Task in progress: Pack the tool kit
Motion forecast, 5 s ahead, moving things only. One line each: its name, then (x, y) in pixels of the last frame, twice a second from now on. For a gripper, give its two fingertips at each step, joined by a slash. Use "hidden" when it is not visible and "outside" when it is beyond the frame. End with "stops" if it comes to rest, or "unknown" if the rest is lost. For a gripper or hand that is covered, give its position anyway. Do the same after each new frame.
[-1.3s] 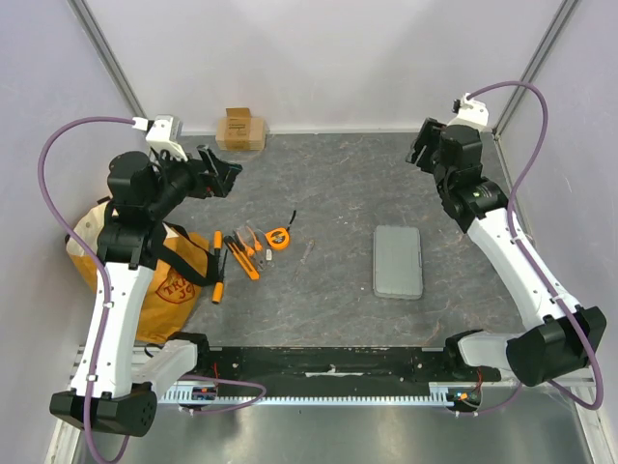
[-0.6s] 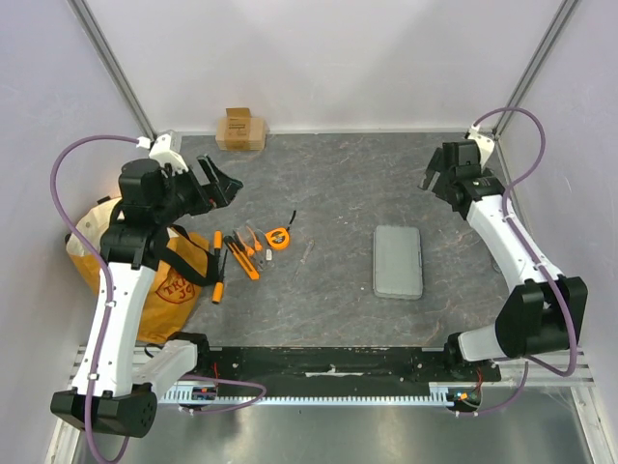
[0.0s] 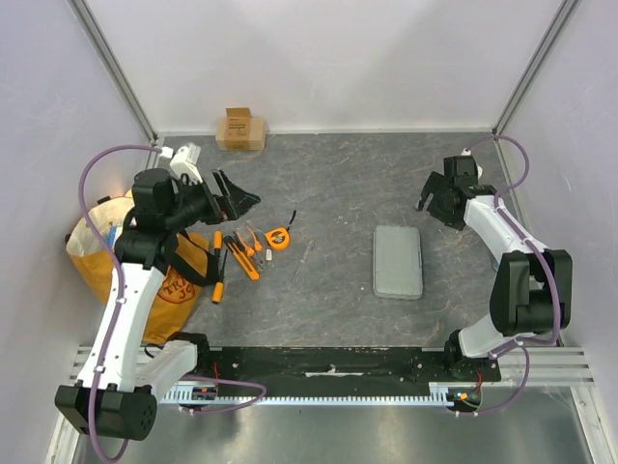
grey plastic tool case: (398, 262) (381, 251) (365, 241) (352, 233) (354, 232) (355, 231) (356, 230) (356, 230) (356, 230) (355, 227) (357, 224)
robot's left gripper: (235, 201)/(257, 197) (266, 227)/(283, 225) (286, 246)/(305, 240) (310, 232)/(331, 228) (321, 224)/(341, 223) (329, 226)/(341, 226) (333, 226)/(341, 227) stops
robot's right gripper: (419, 210)/(444, 222) (405, 247)/(428, 264) (368, 263)/(386, 273) (356, 233)/(380, 241) (374, 220)/(391, 227) (381, 234)/(393, 239) (378, 241)/(388, 246) (378, 236)/(387, 241) (377, 236)/(384, 241) (379, 229)/(381, 230) (405, 241)/(406, 241)

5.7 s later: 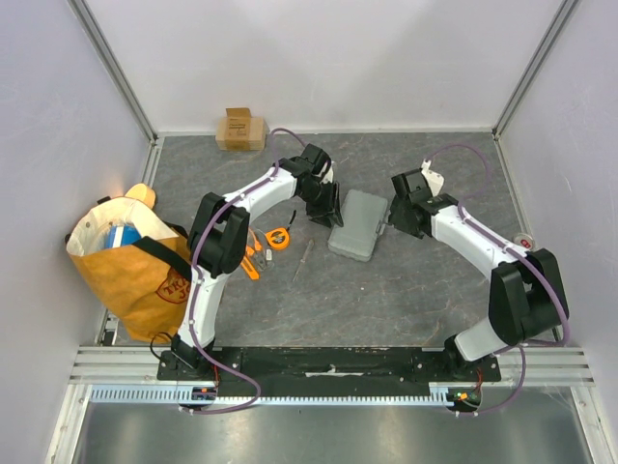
grey plastic tool case: (358, 225) (357, 226) (357, 226) (359, 227) (372, 222) (364, 224) (376, 220) (379, 220) (379, 221) (379, 224) (379, 227)
robot's left gripper: (331, 226)/(341, 225) (330, 227)/(340, 225) (330, 227)/(340, 225) (324, 228)/(341, 225) (339, 206)/(358, 203) (337, 210)/(356, 206) (303, 217)/(329, 212) (260, 214)/(286, 207) (234, 228)/(253, 219) (229, 228)/(244, 221) (234, 236)/(244, 232)
robot's right gripper: (391, 222)/(408, 230) (380, 228)/(391, 233) (382, 230)/(390, 234) (383, 231)/(383, 231) (389, 208)/(389, 208) (394, 212)/(394, 212) (424, 224)/(428, 225) (401, 197)/(424, 202) (355, 222)/(357, 222) (359, 243)/(360, 243) (368, 247)/(370, 247)

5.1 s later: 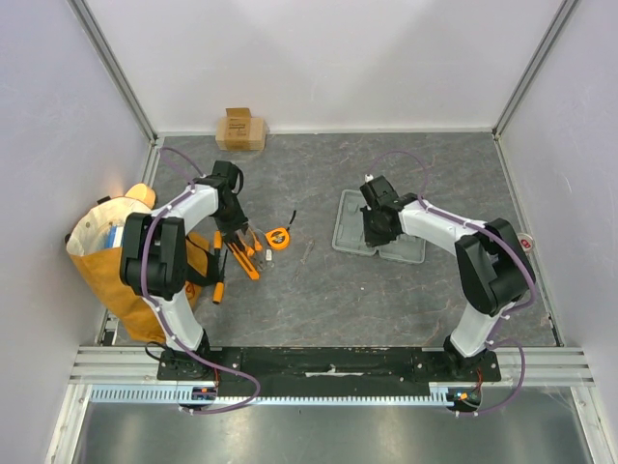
orange-handled pliers: (252, 246) (254, 246) (263, 239) (317, 200) (348, 218) stops
robot's left gripper: (236, 236)/(243, 233) (239, 239)/(246, 236) (248, 231)/(248, 231) (307, 179)/(307, 179) (346, 203)/(346, 203) (345, 201)/(345, 201) (338, 203)/(349, 206) (347, 201)/(350, 202) stops
robot's right gripper: (369, 245)/(370, 245) (371, 240)/(372, 240) (368, 230)/(369, 230) (388, 210)/(390, 211) (396, 217)/(398, 218) (393, 220)/(396, 221) (383, 217)/(389, 220) (364, 205)/(369, 207) (360, 208)/(364, 209) stops

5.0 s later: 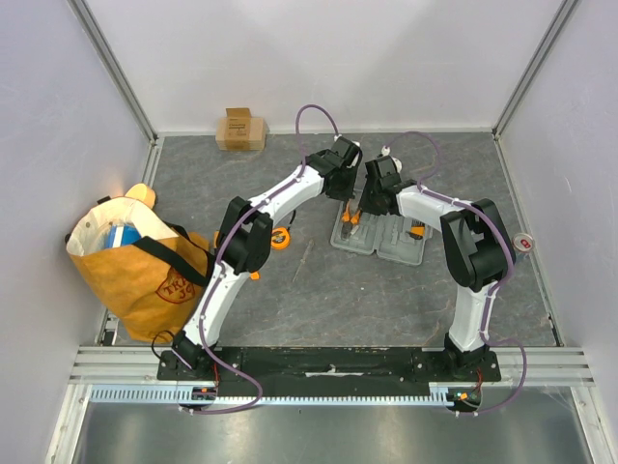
robot's left gripper: (348, 201)/(348, 201) (349, 204)/(349, 204) (348, 210)/(348, 210) (319, 188)/(324, 187) (283, 206)/(288, 204) (277, 210)/(281, 208) (271, 211)/(275, 209) (262, 214)/(269, 211) (242, 211)/(254, 206) (222, 214)/(236, 208) (208, 215)/(224, 208)
robot's right gripper: (361, 209)/(363, 209) (360, 209)/(362, 210) (361, 210)/(365, 211) (352, 187)/(356, 188) (349, 213)/(349, 213) (348, 215)/(348, 215) (348, 214)/(348, 214) (343, 190)/(349, 191) (318, 231)/(332, 229) (269, 267)/(289, 259) (239, 267)/(255, 254)

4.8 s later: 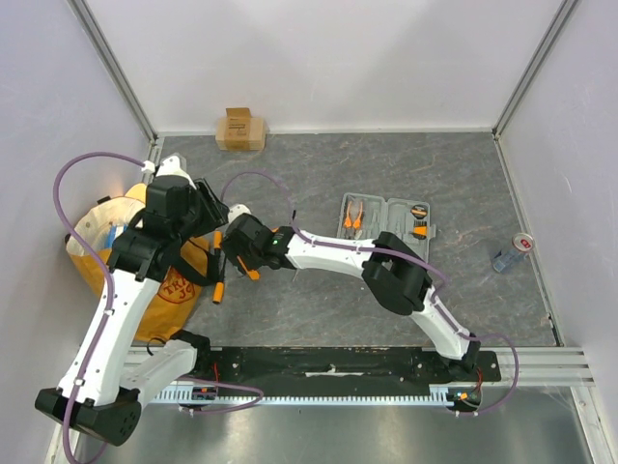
orange and black utility knife: (241, 257) (245, 256) (277, 245) (369, 219) (389, 231) stops
robot's left gripper: (211, 214)/(226, 207) (192, 213)/(208, 205) (195, 204)/(210, 196) (238, 188)/(252, 184) (246, 184)/(260, 181) (249, 183)/(263, 181) stops
robot's right gripper: (238, 267)/(257, 253) (245, 263)/(250, 259) (279, 247)/(282, 246) (375, 217)/(379, 217) (390, 234)/(393, 235) (392, 239)/(395, 239) (385, 237)/(397, 238) (389, 230)/(395, 231) (395, 234)/(396, 234) (392, 227)/(394, 227) (391, 229)/(391, 229)

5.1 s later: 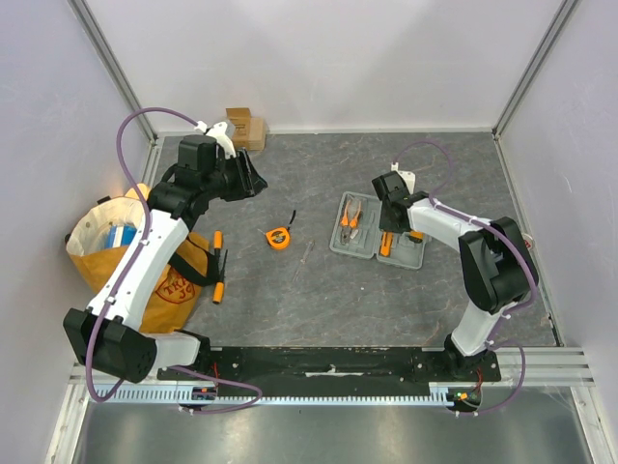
robot's left gripper: (253, 186)/(266, 183) (254, 186)/(266, 184) (254, 186)/(266, 184) (254, 186)/(266, 184) (254, 186)/(266, 184) (253, 187)/(268, 185) (236, 190)/(253, 188) (217, 194)/(237, 191) (220, 192)/(239, 189) (227, 188)/(246, 185) (231, 186)/(249, 183)
robot's right gripper: (391, 229)/(391, 229) (392, 229)/(392, 229) (390, 217)/(391, 217) (387, 227)/(387, 227) (387, 224)/(387, 224) (365, 206)/(373, 207) (299, 247)/(309, 246) (304, 252)/(309, 252) (311, 241)/(313, 241) (389, 205)/(390, 206) (406, 220)/(407, 220)

